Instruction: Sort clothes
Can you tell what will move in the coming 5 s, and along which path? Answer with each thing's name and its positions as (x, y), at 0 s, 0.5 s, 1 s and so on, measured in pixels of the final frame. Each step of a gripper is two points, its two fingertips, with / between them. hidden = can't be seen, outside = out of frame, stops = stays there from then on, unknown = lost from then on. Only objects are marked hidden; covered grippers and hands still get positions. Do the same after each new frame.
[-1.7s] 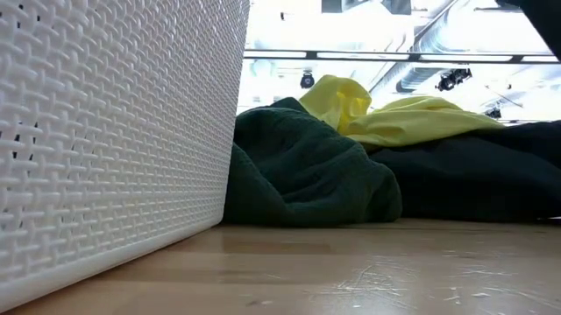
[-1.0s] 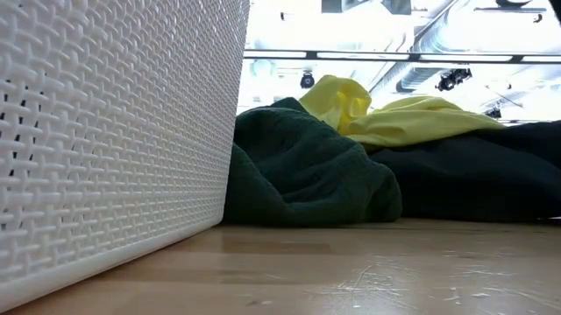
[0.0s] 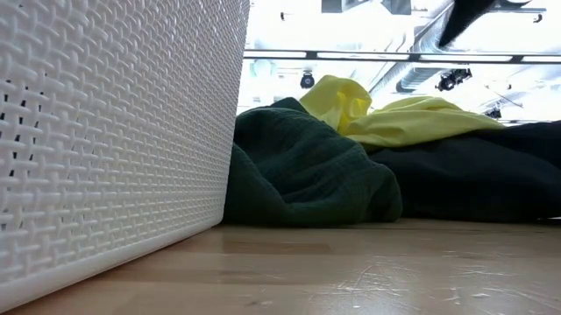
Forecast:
dark green cloth: (302, 166) (302, 166) (302, 166) (302, 166) (302, 170) (300, 169) (267, 118) (306, 121) (350, 123) (403, 123) (381, 138)
black robot gripper: (438, 46)/(442, 45) (340, 42)/(344, 48) (266, 63)/(271, 71) (257, 83)/(262, 89) (267, 140)/(268, 136) (273, 136)/(275, 135) outside outside (373, 39)/(376, 39) outside (320, 35)/(324, 35)

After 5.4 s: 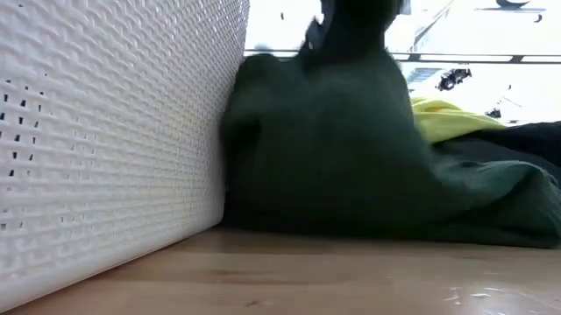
dark green cloth: (355, 162) (371, 177) (387, 187) (404, 190) (382, 143) hidden hidden hidden hidden hidden hidden
white woven laundry basket: (114, 131) (114, 131) (115, 132) (120, 133) (124, 135) stops
black robot gripper: (337, 83)/(342, 83) (343, 146)/(334, 141) (358, 186)/(343, 179) (392, 182)/(384, 178) (402, 111)/(401, 110) outside outside outside outside outside outside

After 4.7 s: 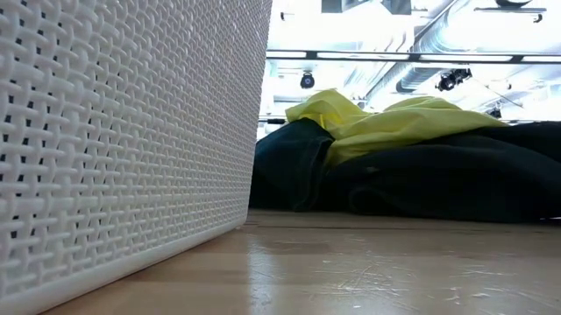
yellow shirt: (387, 124) (387, 124) (387, 124) (386, 127) (376, 126) (355, 109) (361, 118) (367, 127) (373, 136) (369, 131) (369, 113)
black garment: (460, 177) (460, 177) (460, 177) (460, 178) (453, 177) (434, 168) (444, 169) (454, 171) (465, 172) (460, 172) (439, 170)
dark denim garment: (337, 171) (337, 171) (337, 171) (337, 171) (332, 169) (320, 166) (335, 173) (349, 180) (364, 187) (364, 187) (373, 187)
black robot gripper: outside outside (428, 65)/(435, 67) (422, 116)/(429, 118) (423, 140)/(423, 137) (390, 107)/(393, 107) (392, 111)/(396, 111) (393, 116)/(399, 115) (394, 121)/(401, 119) (369, 108)/(376, 105) outside

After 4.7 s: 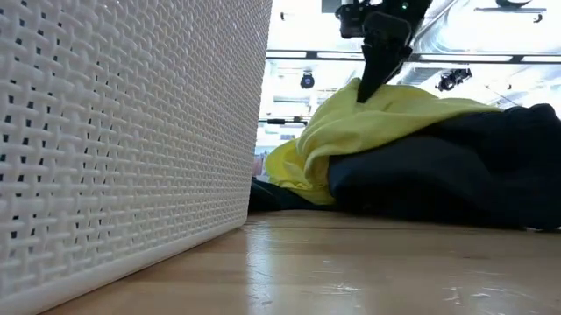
yellow shirt: (368, 129) (370, 101) (371, 73) (373, 45) (357, 59) (341, 72) (335, 81) (350, 68) (307, 44) hidden hidden
black garment: (458, 171) (426, 170) (394, 168) (361, 166) stops
dark denim garment: (364, 187) (378, 186) (393, 185) (408, 185) stops

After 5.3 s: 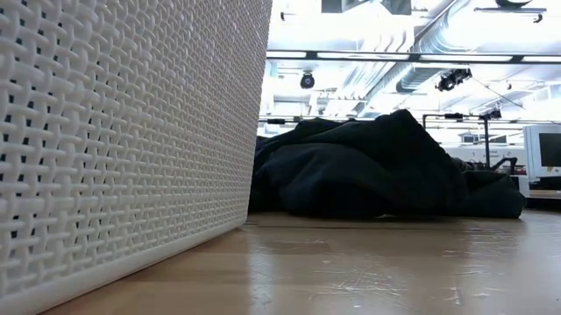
black garment: (361, 166) (361, 166) (361, 166) (361, 166) (361, 166) (361, 166) (361, 166) (361, 166) (361, 166) (360, 168) (353, 177)
black robot gripper: outside outside outside outside outside outside outside outside (363, 48)/(366, 52) (330, 101)/(330, 112) (328, 154)/(329, 158)

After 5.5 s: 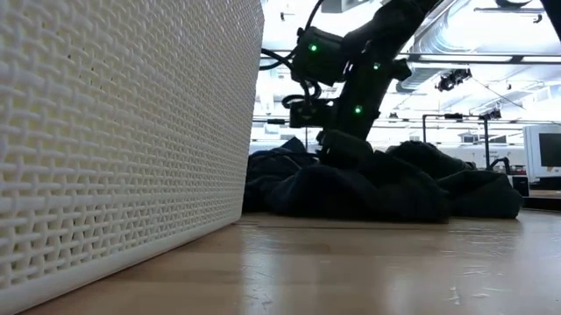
black garment: (346, 186) (351, 173) hidden hidden hidden hidden hidden hidden hidden hidden hidden
black robot gripper: (326, 203)/(328, 201) (364, 162)/(366, 162) outside outside outside outside outside outside outside outside (415, 60)/(419, 61)

